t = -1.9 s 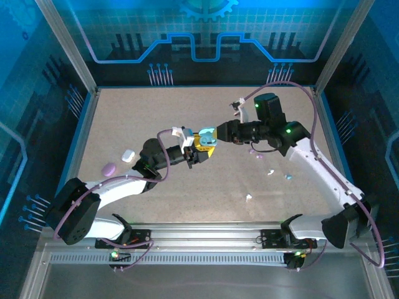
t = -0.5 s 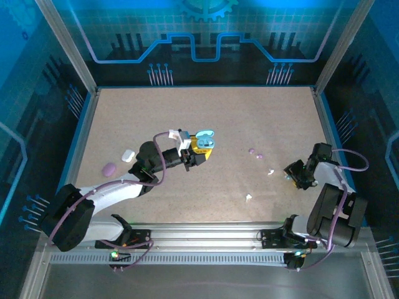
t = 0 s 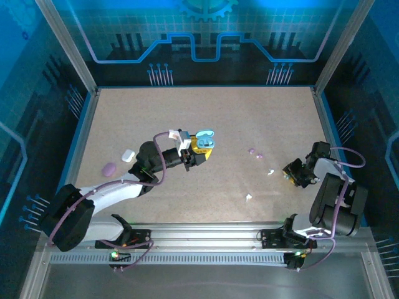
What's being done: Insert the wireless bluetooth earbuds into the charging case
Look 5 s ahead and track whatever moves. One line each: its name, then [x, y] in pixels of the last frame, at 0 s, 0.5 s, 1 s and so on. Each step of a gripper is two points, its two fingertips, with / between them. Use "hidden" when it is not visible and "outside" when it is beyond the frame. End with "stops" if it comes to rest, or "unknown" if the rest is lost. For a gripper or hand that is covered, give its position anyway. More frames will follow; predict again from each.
light blue earbud: [286, 176] [282, 173] [281, 171] [281, 170] [279, 172] [275, 176] [273, 179] [273, 180] [272, 180] [271, 180] [266, 179]
robot's right gripper: [285, 172]/[290, 178] [281, 169]/[285, 174] [278, 165]/[283, 170] [279, 163]/[285, 168] [274, 163]/[279, 167] [271, 169]/[277, 173] [268, 176]/[273, 180] [265, 175]/[271, 179] [268, 174]/[276, 179] [268, 175]/[274, 179] [261, 174]/[267, 179]

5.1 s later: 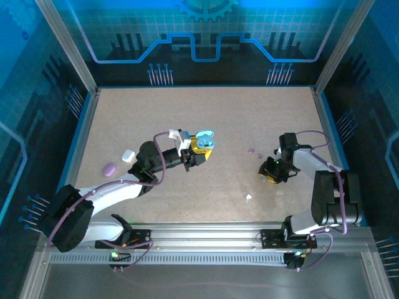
light blue earbud: [265, 179] [265, 178] [265, 178] [265, 178] [265, 178] [265, 178] [264, 177] [264, 175] [264, 174] [239, 152] [220, 139]
robot's right gripper: [261, 174]/[267, 178] [263, 173]/[270, 176] [262, 176]/[267, 178] [259, 173]/[264, 175] [259, 174]/[265, 175] [259, 174]/[265, 176] [260, 176]/[267, 177] [261, 175]/[266, 177] [258, 171]/[261, 172] [229, 140]/[231, 142] [219, 132]/[220, 134]

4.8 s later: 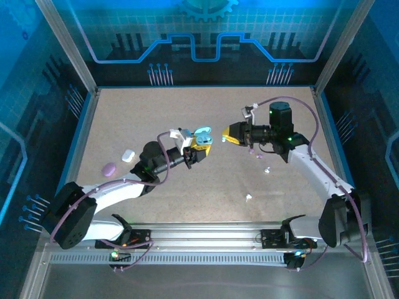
light blue charging case: [203, 136] [206, 136] [208, 137] [209, 137] [209, 138] [209, 138] [210, 139] [210, 141] stops
light blue earbud: [224, 139] [215, 140] [207, 141] [205, 141] [205, 141] [206, 141] [207, 143] [207, 145] hidden hidden hidden
robot's left gripper: [204, 138]/[209, 145] [208, 140]/[213, 146] [211, 138]/[216, 145] [212, 138]/[217, 145] [212, 139]/[217, 145] [212, 139]/[217, 145] [212, 138]/[217, 145] [211, 142]/[216, 150] [211, 143]/[216, 150] [213, 143]/[217, 151] [214, 141]/[219, 150]
robot's right gripper: [223, 133]/[224, 135] [213, 132]/[214, 133] [207, 138]/[209, 138] [207, 137]/[209, 137] [206, 138]/[209, 138] [205, 138]/[211, 138] [207, 134]/[216, 133] [218, 117]/[231, 119] [212, 135]/[222, 136] [213, 143]/[218, 147] [214, 142]/[216, 144]

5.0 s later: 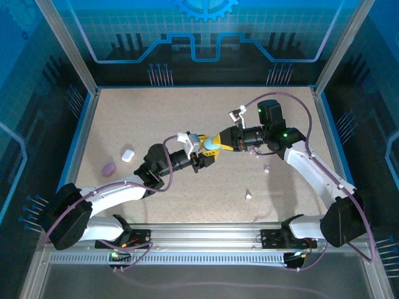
light blue charging case: [212, 143] [217, 138] [218, 142] [209, 135] stops
robot's left gripper: [214, 140]/[219, 150] [209, 140]/[218, 153] [187, 134]/[202, 144] [176, 133]/[191, 139] [173, 132]/[189, 136] [166, 132]/[183, 133] [139, 137]/[157, 133] [124, 149]/[140, 146] [120, 154]/[135, 153] [123, 158]/[135, 157] [126, 158]/[135, 157]
robot's right gripper: [214, 142]/[216, 144] [220, 137]/[222, 139] [219, 139]/[222, 142] [209, 131]/[212, 134] [209, 132]/[216, 136] [213, 127]/[223, 131] [219, 123]/[230, 127] [222, 132]/[234, 136] [222, 136]/[234, 140] stops

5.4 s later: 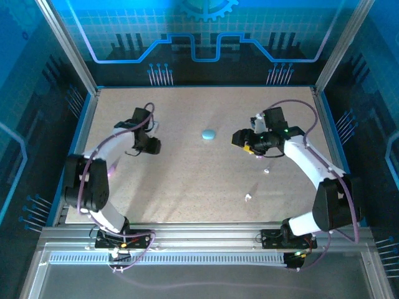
white charging case: hidden [201, 151] [202, 152] [203, 152] [203, 152] [203, 152] [204, 149] [208, 146] [212, 135] [214, 125] [214, 122]
robot's left gripper: [148, 148]/[156, 150] [193, 147]/[197, 155] [200, 149]/[204, 158] [201, 149]/[204, 158] [200, 149]/[204, 158] [200, 149]/[204, 158] [201, 144]/[206, 158] [200, 140]/[208, 158] [194, 130]/[202, 140] [206, 124]/[207, 126] [213, 125]/[213, 127]
robot's right gripper: [232, 142]/[243, 148] [239, 137]/[247, 141] [212, 144]/[218, 144] [207, 149]/[211, 150] [202, 151]/[206, 151] [202, 151]/[204, 151] [203, 148]/[205, 149] [208, 145]/[210, 146] [215, 134]/[216, 135] [218, 123]/[218, 123] [218, 122]/[218, 121]

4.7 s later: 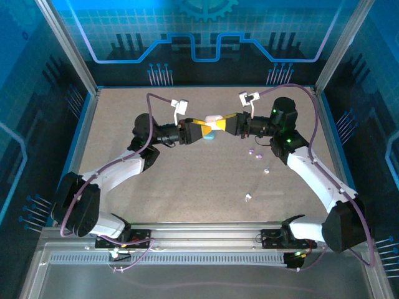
white charging case: [214, 123] [214, 122] [213, 122] [211, 127] [209, 134] [208, 138] [207, 140] [204, 141] stops
robot's left gripper: [211, 125]/[211, 128] [213, 125]/[213, 126] [213, 124]/[213, 125] [211, 128]/[211, 129] [205, 135]/[207, 139] [207, 137]/[208, 141] [207, 142]/[209, 145] [202, 143]/[204, 147] stops
robot's right gripper: [218, 122]/[218, 121] [218, 122]/[218, 121] [216, 123]/[217, 122] [217, 126]/[219, 124] [217, 134]/[223, 129] [212, 140]/[218, 134] [216, 132]/[222, 129] [249, 127]/[257, 128] [252, 186]/[261, 190] [246, 193]/[256, 197] [245, 193]/[253, 196]

